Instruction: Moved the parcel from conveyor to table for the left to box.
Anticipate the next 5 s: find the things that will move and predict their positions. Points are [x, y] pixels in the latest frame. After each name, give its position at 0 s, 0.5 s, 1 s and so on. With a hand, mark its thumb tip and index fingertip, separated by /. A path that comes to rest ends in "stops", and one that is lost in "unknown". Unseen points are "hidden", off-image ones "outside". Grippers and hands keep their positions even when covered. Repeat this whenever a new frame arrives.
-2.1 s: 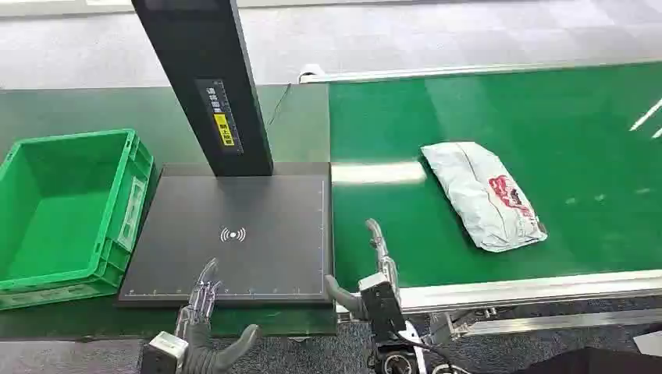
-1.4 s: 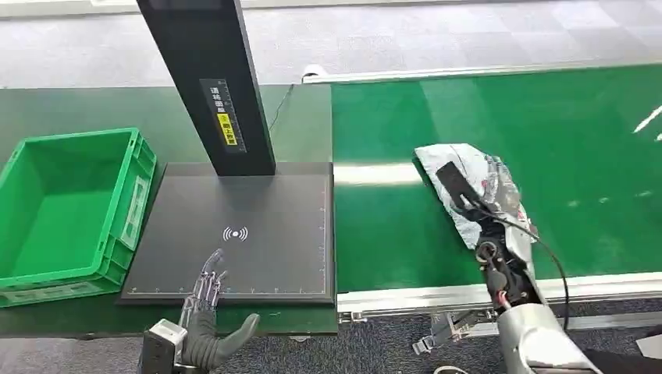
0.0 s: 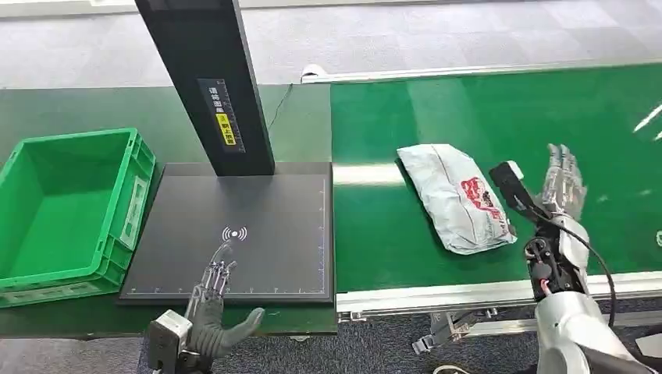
white parcel bag with red print: [456, 198] [450, 199] [442, 198] [436, 199] [429, 200] [423, 202] [417, 203] [408, 206] [397, 208] [391, 208] [385, 207]
white parcel bag with red print and QR codes: hidden hidden hidden hidden hidden hidden [660, 150] [660, 156] [659, 164] [658, 172] [658, 180]
left robot hand: [261, 310]/[228, 244] [267, 304]/[237, 236] [273, 301]/[245, 233] [272, 298]/[244, 232] [271, 296]/[242, 231] [270, 295]/[241, 231] [268, 295]/[240, 231] [267, 300]/[238, 236] [267, 301]/[239, 237] [269, 297]/[241, 232] [271, 291]/[243, 227]
right robot hand: [514, 196]/[552, 145] [416, 205]/[437, 158] [396, 241]/[413, 200] [403, 240]/[417, 207] [409, 240]/[421, 213] [410, 240]/[418, 217] [410, 240]/[413, 220] [395, 220]/[410, 188] [401, 211]/[427, 173] [401, 223]/[422, 194] [398, 240]/[410, 222]

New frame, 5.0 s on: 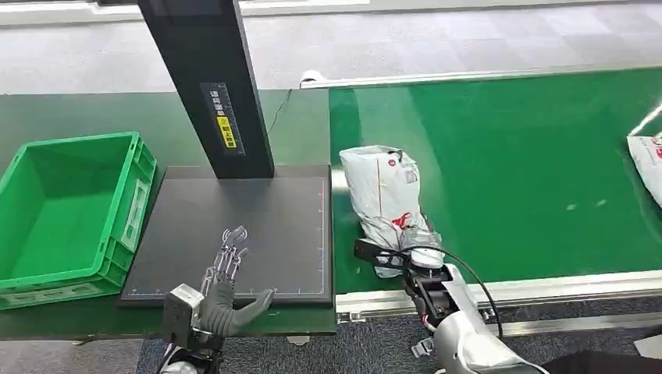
white parcel bag with red print: [385, 207] [377, 201] [369, 195] [365, 191] [366, 191] [366, 194] [367, 197] [366, 198] [365, 200] [365, 195] [347, 161]
white parcel bag with red print and QR codes: [658, 180] [657, 182] [656, 185] [655, 187] [654, 190] [651, 192] [648, 193] [644, 194] [639, 195] [634, 195] [627, 195]
left robot hand: [271, 291]/[243, 227] [269, 296]/[241, 232] [268, 301]/[238, 237] [268, 303]/[238, 239] [270, 302]/[241, 237] [273, 300]/[245, 235] [276, 299]/[249, 235] [276, 299]/[249, 236] [275, 301]/[248, 238] [273, 307]/[246, 244] [272, 308]/[244, 246]
right robot hand: [398, 240]/[410, 222] [415, 207]/[428, 186] [431, 175]/[445, 149] [425, 162]/[442, 130] [386, 180]/[407, 139] [365, 227]/[380, 185] [363, 248]/[381, 211] [365, 251]/[382, 219] [367, 249]/[384, 224] [371, 235]/[390, 216] [366, 204]/[383, 177]

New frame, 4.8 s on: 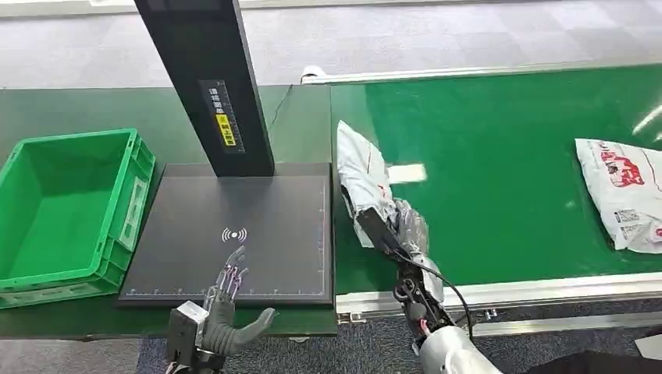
white parcel bag with red print: [366, 186] [319, 123] [258, 142] [220, 186] [205, 221] [199, 244] [206, 240] [214, 235] [224, 228] [232, 221] [194, 219]
white parcel bag with red print and QR codes: [630, 195] [623, 195] [618, 196] [613, 197] [607, 198] [602, 199] [598, 199] [592, 200] [585, 202] [578, 202] [573, 202]
left robot hand: [272, 310]/[244, 247] [272, 306]/[243, 244] [220, 283]/[163, 238] [136, 272]/[49, 266] outside outside outside [251, 273]/[249, 232] [260, 269]/[262, 227] [261, 265]/[262, 238] [183, 259]/[192, 247]
right robot hand: [375, 218]/[395, 200] [352, 182]/[365, 142] [278, 206]/[289, 170] [232, 244]/[242, 216] [234, 251]/[255, 204] [266, 244]/[309, 178] [336, 230]/[401, 164] [378, 222]/[456, 157] [379, 226]/[456, 161] [381, 227]/[458, 163] [387, 228]/[464, 167]

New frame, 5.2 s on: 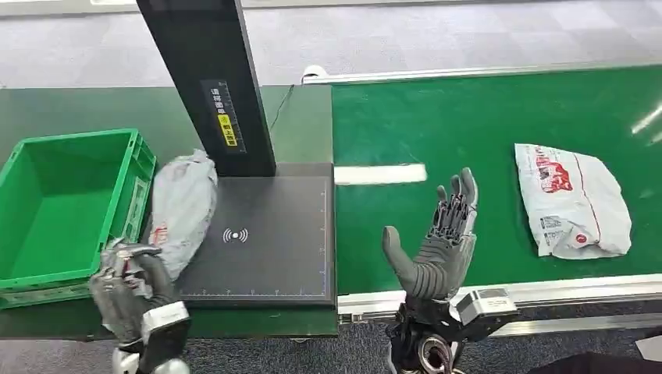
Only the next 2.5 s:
white parcel bag with red print: [174, 219] [126, 206] [78, 194] [56, 193] [71, 211] [74, 215]
white parcel bag with red print and QR codes: [571, 201] [564, 202] [557, 202] [550, 202] [542, 202] [536, 203]
left robot hand: [145, 256]/[157, 249] [108, 227]/[111, 217] [72, 198]/[64, 185] [49, 184]/[28, 177] [46, 191]/[9, 206] [74, 235]/[4, 236]
right robot hand: [389, 228]/[467, 168] [386, 229]/[461, 170] [383, 229]/[455, 171] [379, 230]/[449, 173] [376, 232]/[444, 176] [359, 242]/[417, 192]

